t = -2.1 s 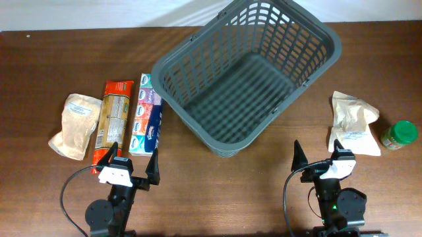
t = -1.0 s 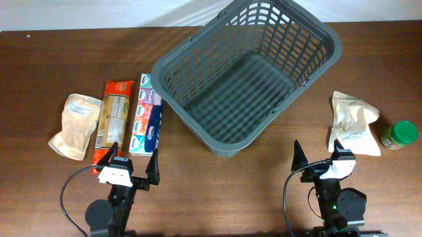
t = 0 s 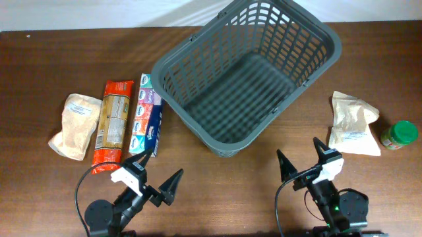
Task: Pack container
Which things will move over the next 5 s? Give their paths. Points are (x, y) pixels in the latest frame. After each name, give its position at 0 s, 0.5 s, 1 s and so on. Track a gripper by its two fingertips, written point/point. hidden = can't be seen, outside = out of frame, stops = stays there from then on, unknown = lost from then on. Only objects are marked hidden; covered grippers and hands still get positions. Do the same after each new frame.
grey plastic basket: (246, 76) (246, 76) (246, 76) (246, 76) (246, 76) (246, 76) (246, 69) (249, 58) (255, 57) (261, 57) (262, 57)
robot's left gripper: (154, 150)/(181, 169) (141, 129)/(170, 145) (119, 113)/(155, 119) (109, 114)/(124, 114) (188, 144)/(188, 144) (253, 153)/(253, 153) (259, 149)/(259, 149) (224, 120)/(224, 120) (200, 117)/(200, 117) (144, 111)/(151, 113) (108, 110)/(115, 111)
robot's right gripper: (280, 151)/(311, 140) (313, 161)/(354, 152) (321, 138)/(365, 134) (332, 119)/(340, 119) (323, 82)/(324, 82) (302, 63)/(302, 63) (311, 64)/(311, 64) (311, 78)/(311, 78) (319, 77)/(319, 77) (382, 62)/(382, 62) (371, 47)/(371, 47)

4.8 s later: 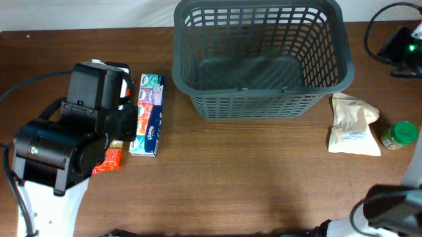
grey plastic basket: (262, 57) (262, 57) (248, 57) stops
Kleenex tissue multipack: (146, 115) (146, 115) (146, 115) (146, 115) (146, 115) (143, 115) (140, 114) (147, 102) (193, 42) (229, 19) (240, 44)
robot's left gripper: (116, 110)/(122, 111) (115, 108)/(121, 108) (116, 113)/(120, 113) (102, 122)/(120, 121) (123, 122)/(153, 126) (131, 128)/(158, 131) (144, 125)/(160, 130) (132, 105)/(136, 104) outside (219, 23)/(220, 29) (228, 47)/(228, 52)
robot's right gripper: (386, 48)/(386, 48) (355, 43)/(355, 43) (333, 37)/(333, 37) (362, 39)/(363, 40) (421, 35)/outside stops

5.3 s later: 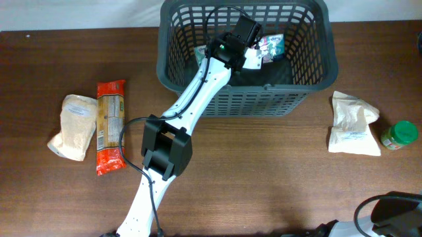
Kleenex tissue multipack: (239, 53) (237, 67) stops
orange spaghetti packet: (111, 127) (111, 127) (111, 127) (111, 126) (110, 125) (110, 124) (186, 73) (262, 23) (259, 44) (238, 80) (237, 92)
robot's left gripper: (229, 45)/(228, 60) (194, 4)/(220, 38) (76, 81)/(117, 79) (101, 131)/(132, 125) (99, 140)/(128, 134) (113, 134)/(114, 134) (94, 32)/(96, 32) (244, 14)/(245, 17) (240, 63)/(241, 65) (230, 69)/(235, 86) (174, 13)/(207, 38)

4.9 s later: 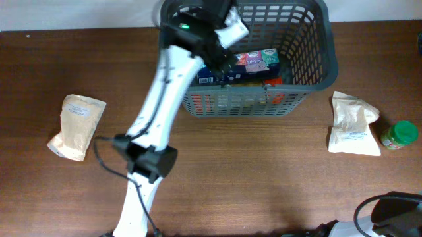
beige grain pouch: (76, 127) (76, 127) (76, 127) (76, 127) (77, 126) (97, 111) (174, 90) (251, 69) (263, 81) stops
robot's left gripper: (202, 35)/(225, 61) (86, 34)/(122, 38) (60, 112)/(88, 107) (58, 118)/(84, 118) (71, 132)/(90, 131) (62, 88)/(62, 88) (159, 3)/(159, 3) (268, 55)/(268, 55) (255, 46)/(268, 77) (92, 12)/(142, 21) (84, 74)/(122, 71)
robot's right gripper: (420, 35)/outside (420, 35)/outside (420, 35)/outside (420, 35)/outside (420, 35)/outside (420, 35)/outside (420, 35)/outside (420, 35)/outside (420, 35)/outside (420, 35)/outside outside

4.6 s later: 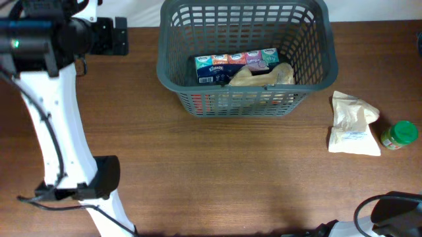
robot's left gripper: (82, 36)/(126, 37) (88, 81)/(125, 79) (90, 85)/(127, 83) stops
robot's right gripper: (420, 35)/outside outside (399, 109)/outside (405, 123)/outside (401, 117)/(419, 145) outside (414, 97)/outside (403, 108)/outside (389, 121)/(411, 145) (389, 126)/(413, 150) (390, 130)/(408, 150)

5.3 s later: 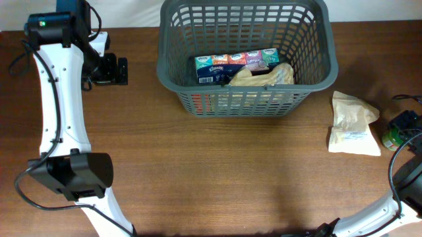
green-lidded jar: (400, 136) (400, 137) (404, 131) (413, 119) (345, 41) (266, 43) (262, 65) stops
robot's right gripper: (391, 130)/(408, 148) (387, 133)/(404, 152) (388, 136)/(401, 151) (404, 112)/(417, 128) (364, 7)/(391, 7) (255, 51)/(272, 45) (254, 63)/(273, 57) outside (391, 72)/(417, 87) (351, 108)/(374, 119) (357, 118)/(357, 118)

